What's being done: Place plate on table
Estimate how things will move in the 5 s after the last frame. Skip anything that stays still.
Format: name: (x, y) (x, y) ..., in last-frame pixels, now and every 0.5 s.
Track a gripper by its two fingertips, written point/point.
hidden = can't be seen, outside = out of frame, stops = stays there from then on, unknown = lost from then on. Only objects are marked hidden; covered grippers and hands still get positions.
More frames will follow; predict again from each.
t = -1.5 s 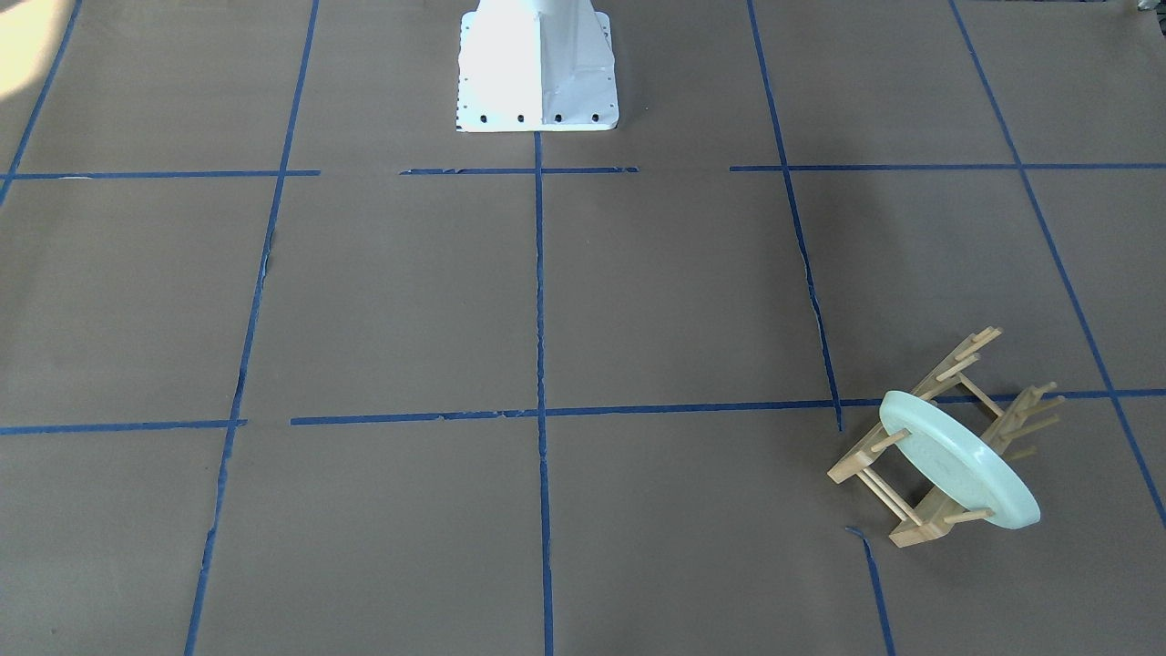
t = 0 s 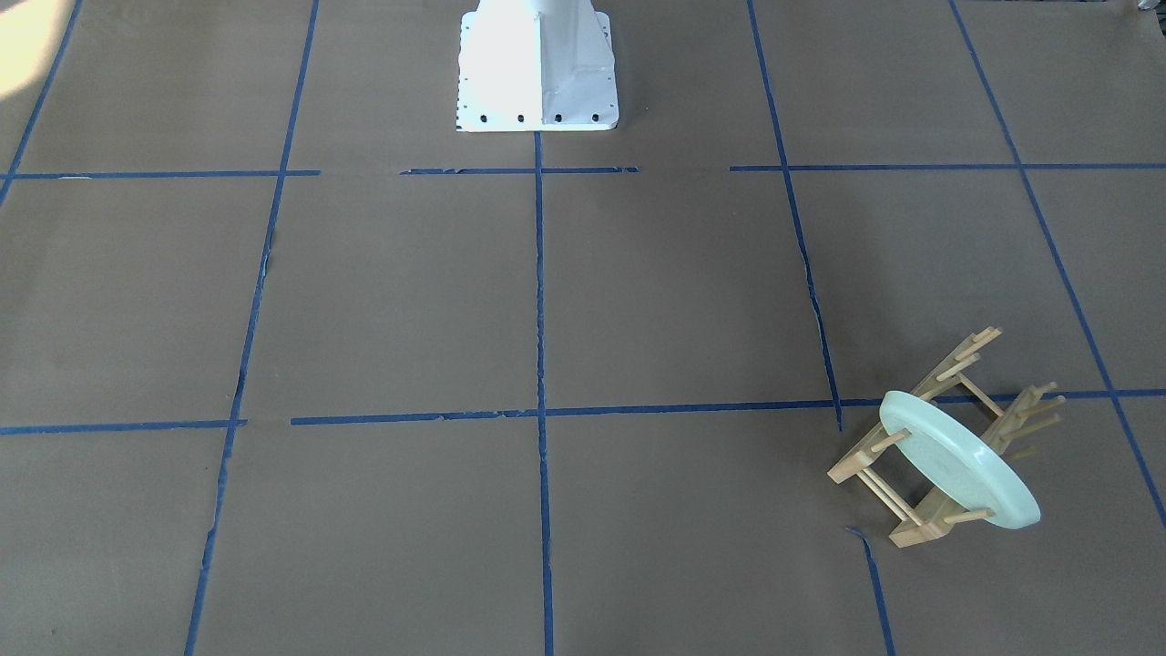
light blue plate: (960, 459) (960, 459) (960, 459) (959, 459) (924, 438) (888, 417) (832, 383) (729, 316) (693, 288) (689, 277) (689, 275)
black robot gripper: outside outside outside (981, 473)/(974, 459) (949, 455)/(943, 440) (917, 436)/(911, 421) (849, 403)/(846, 390) (700, 339)/(705, 329) (643, 308)/(654, 298) (630, 293)/(645, 281) (753, 317)/(812, 319)

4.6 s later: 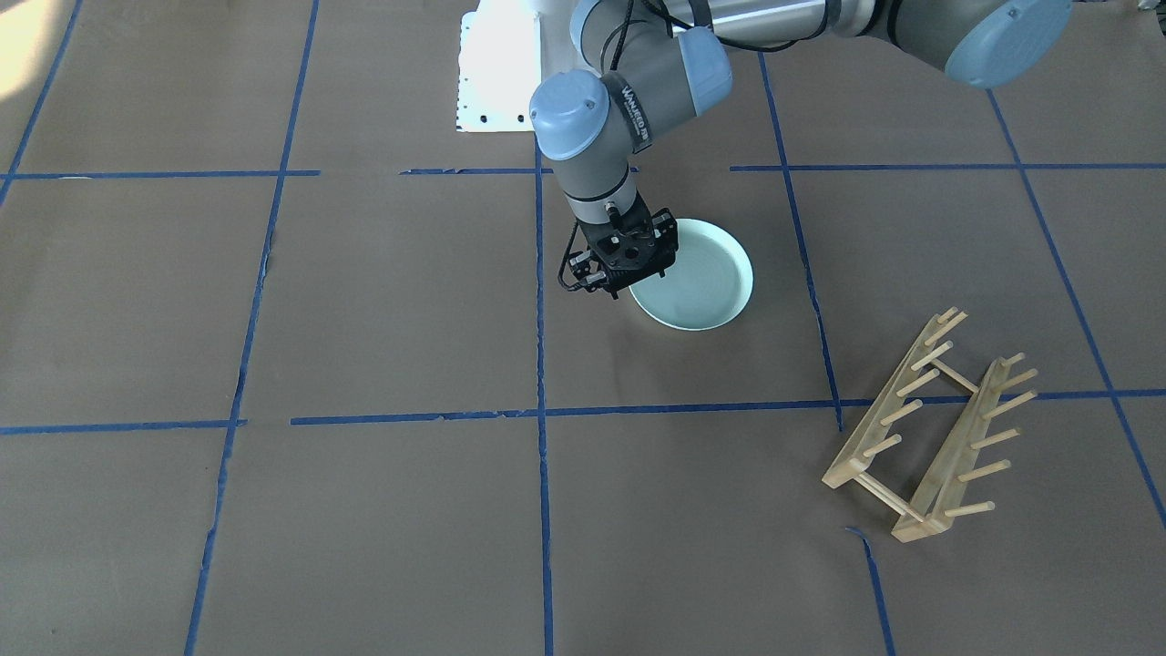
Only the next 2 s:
black robot gripper: (627, 290)/(643, 277) (788, 325)/(860, 331) (993, 304)/(1038, 307) (1142, 286)/(1162, 284) outside

